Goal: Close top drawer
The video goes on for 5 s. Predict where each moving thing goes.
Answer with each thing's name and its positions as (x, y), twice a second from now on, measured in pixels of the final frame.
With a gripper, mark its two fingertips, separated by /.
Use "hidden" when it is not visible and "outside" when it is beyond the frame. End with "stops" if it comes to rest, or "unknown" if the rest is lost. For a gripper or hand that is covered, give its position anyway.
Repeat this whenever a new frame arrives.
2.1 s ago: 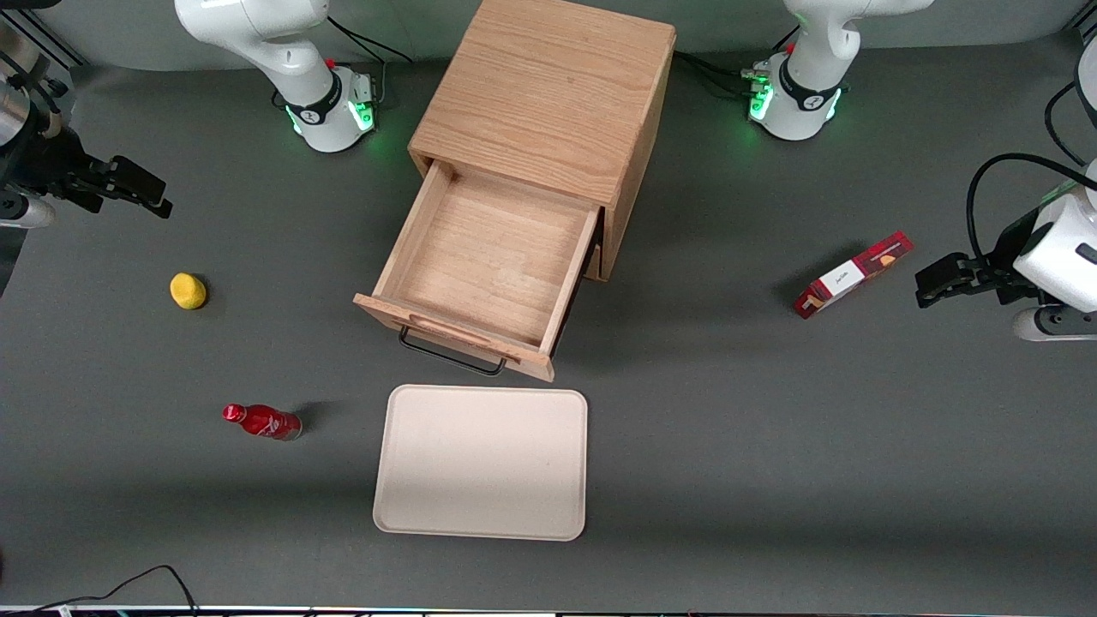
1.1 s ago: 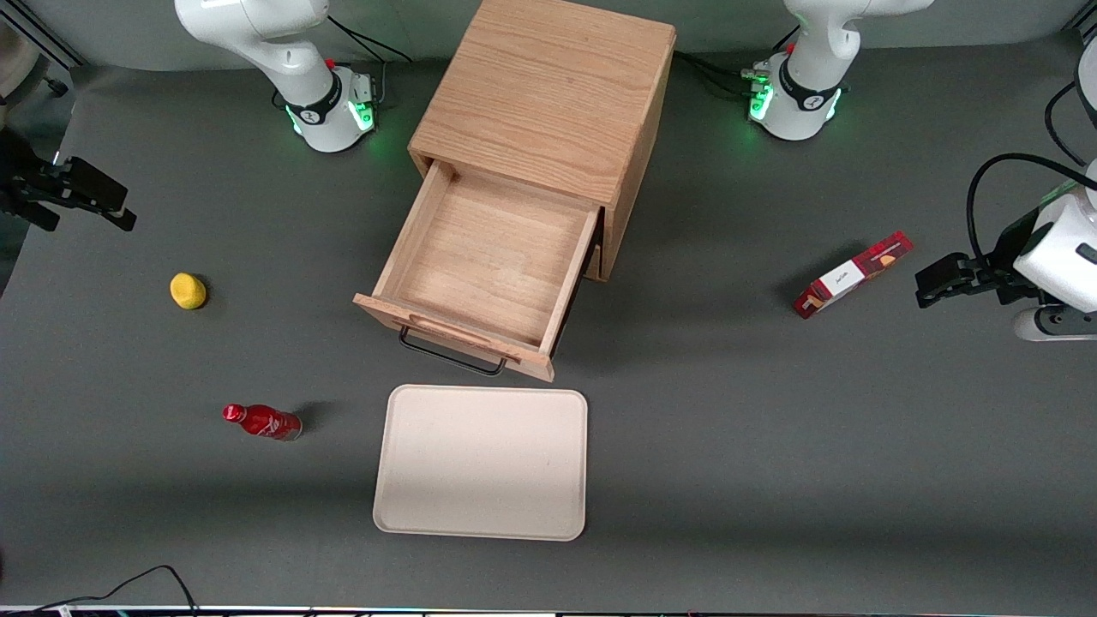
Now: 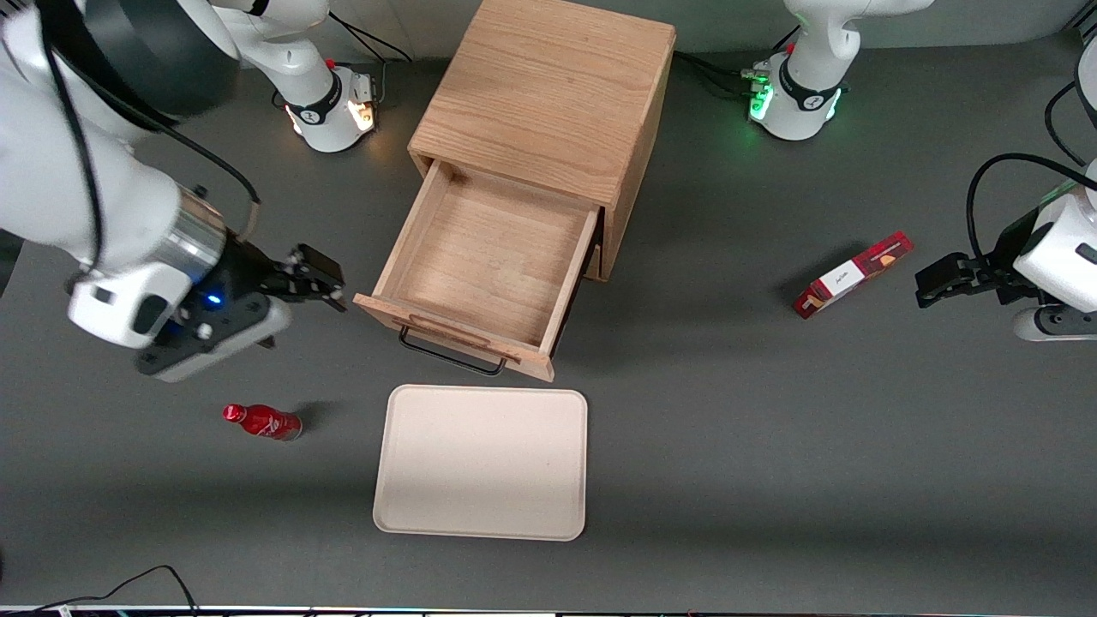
wooden top drawer: (483, 267) (483, 267) (483, 267) (483, 267) (483, 267) (483, 267) (483, 267) (483, 267) (483, 267) (489, 254) (496, 235)
gripper: (275, 340)/(341, 307) (326, 375)/(374, 325) (368, 381)/(399, 329) (378, 391)/(405, 340) (385, 398)/(412, 348) (401, 403)/(428, 354) (407, 402)/(434, 355) (411, 400)/(437, 352) (418, 392)/(442, 346) (435, 383)/(457, 335) (445, 362)/(466, 314)

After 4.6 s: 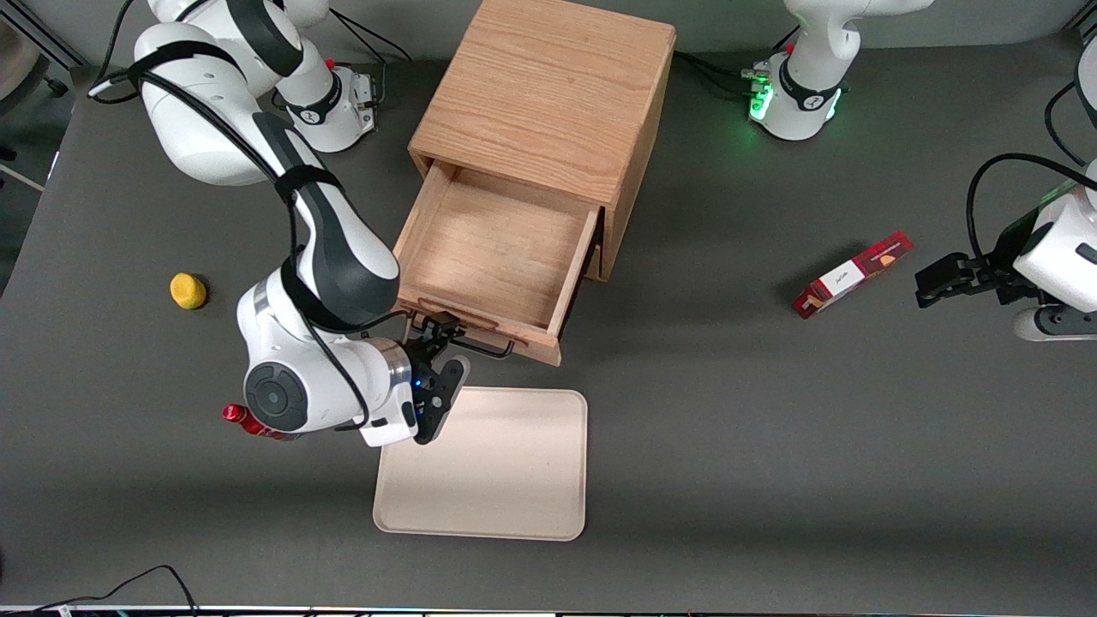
wooden top drawer: (490, 252) (498, 231) (508, 205) (518, 179) (528, 154) (530, 151) stops
gripper: (437, 380)/(460, 332) (446, 357)/(468, 308) (457, 325)/(477, 276) (470, 297)/(488, 248) (489, 274)/(506, 225) (496, 257)/(512, 207) (496, 256)/(513, 207) (493, 241)/(512, 188) (451, 205)/(488, 151) (188, 182)/(258, 154) (58, 201)/(127, 168)

